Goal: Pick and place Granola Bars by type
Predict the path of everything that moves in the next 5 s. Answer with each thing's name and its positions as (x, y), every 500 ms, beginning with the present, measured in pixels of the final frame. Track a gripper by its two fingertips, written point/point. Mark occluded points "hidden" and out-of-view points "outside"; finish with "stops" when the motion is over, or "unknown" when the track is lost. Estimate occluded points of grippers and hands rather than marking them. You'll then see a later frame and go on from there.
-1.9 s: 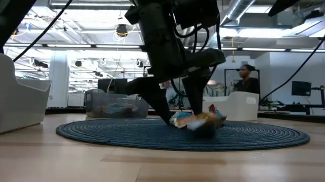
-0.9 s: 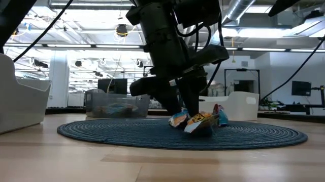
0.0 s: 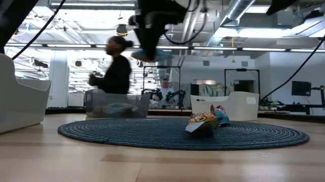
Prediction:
blue and orange granola bar: (151, 56) (147, 65) (127, 76) (110, 89) (109, 104) stops
robot's left gripper: (149, 59)/(152, 61) (143, 66)/(144, 68) (118, 75)/(117, 77) (109, 81)/(109, 85) (111, 68)/(113, 71) (106, 13)/(111, 7) (102, 4)/outside (103, 2)/outside (107, 13)/(114, 6) (107, 19)/(114, 13) (108, 19)/(115, 13)
robot's right gripper: (274, 5)/(268, 14) outside/(265, 11) outside/(262, 10) (250, 2)/(250, 14) outside/(242, 7) (231, 30)/(231, 39) (206, 85)/(214, 89) (214, 111)/(221, 110) (200, 103)/(204, 105) (211, 109)/(215, 108) (205, 108)/(208, 106)

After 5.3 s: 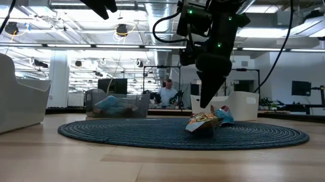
teal and red granola bar: (223, 116) (227, 116) (232, 116) (221, 106) (151, 53) (101, 87) (76, 113) (72, 118) stops
robot's left gripper: (108, 19)/(115, 13) (106, 18)/(113, 11) (106, 18)/(113, 11) (108, 17)/(114, 11) (108, 17)/(115, 12) (102, 20)/(108, 15) (95, 23)/(100, 17) (102, 29)/(109, 18) (97, 73)/(102, 66) (81, 106)/(81, 104) (75, 122)/(72, 125)
robot's right gripper: (202, 107)/(203, 105) (242, 108)/(231, 108) (241, 121)/(227, 119) (241, 120)/(238, 120) (157, 68)/(157, 68) (117, 73)/(117, 77) (150, 53)/(148, 64) outside/(186, 8) outside outside outside

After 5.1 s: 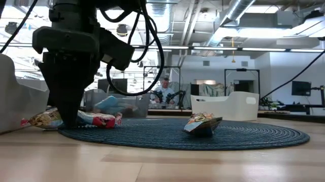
teal and red granola bar: (72, 118) (73, 116) (77, 96) (75, 47) (28, 31) hidden hidden hidden hidden hidden hidden
robot's left gripper: (73, 122)/(70, 125) (73, 122)/(71, 124) (83, 104)/(83, 104) (64, 45)/(66, 45) outside outside (55, 20)/(62, 16) (58, 18)/(65, 14) (49, 14)/(60, 9) (46, 14)/(56, 8) (47, 14)/(56, 8)
robot's right gripper: outside outside outside outside outside outside outside/(205, 12) (220, 65)/(197, 71) (215, 102)/(184, 101) (221, 125)/(189, 121) (213, 123)/(194, 121)

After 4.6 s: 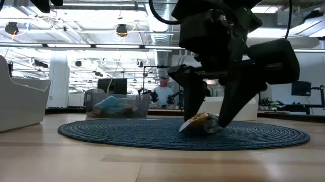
orange, white and blue granola bar: (202, 124) (201, 124) (172, 95) (153, 80) (148, 94) (146, 112) (152, 113) stops
robot's left gripper: (46, 14)/(56, 8) (47, 14)/(56, 8) (48, 14)/(56, 8) (47, 14)/(56, 8) (49, 14)/(58, 8) (67, 22)/(79, 18) (131, 53)/(134, 52) (153, 64)/(152, 61) (148, 96)/(146, 95) (158, 103)/(158, 104) (154, 117)/(152, 118)
robot's right gripper: (219, 124)/(189, 120) (211, 123)/(197, 122) (194, 106)/(189, 106) (154, 82)/(153, 82) (152, 83)/(152, 83) (158, 70)/(157, 74) (200, 6)/(195, 16) outside outside outside outside

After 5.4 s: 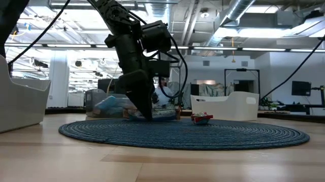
orange, white and blue granola bar: (152, 113) (152, 99) (141, 84) (124, 90) (124, 106) stops
teal and red granola bar: (202, 119) (202, 119) (202, 119) (202, 119) (202, 119) (202, 119) (202, 119) (202, 119) (202, 119) (199, 114) (196, 109)
robot's left gripper: (153, 118)/(151, 119) (156, 112)/(156, 112) (140, 81)/(141, 82) (125, 83)/(126, 83) (123, 82)/(127, 82) (126, 35)/(129, 28) outside outside outside outside outside
robot's right gripper: outside outside outside outside outside (227, 17)/(222, 22) (210, 73)/(201, 74) (209, 106)/(198, 104) (200, 104)/(188, 101) (207, 119)/(195, 116) (206, 118)/(202, 117)

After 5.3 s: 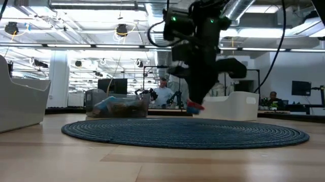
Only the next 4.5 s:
teal and red granola bar: (194, 107) (154, 94) (113, 80) (103, 89) (100, 102) (96, 115) stops
robot's left gripper: outside outside outside outside (81, 7)/outside (83, 56)/(97, 48) (98, 89)/(115, 85) (101, 103)/(117, 100) (99, 119)/(115, 118) (100, 119)/(112, 118)
robot's right gripper: (195, 108)/(195, 108) (139, 59)/(139, 59) (107, 75)/(107, 75) (114, 80)/(112, 82) (152, 70)/(148, 76) (180, 43)/(177, 52) (199, 9)/(195, 19) outside/(208, 7) outside/(216, 3) outside/(215, 4)

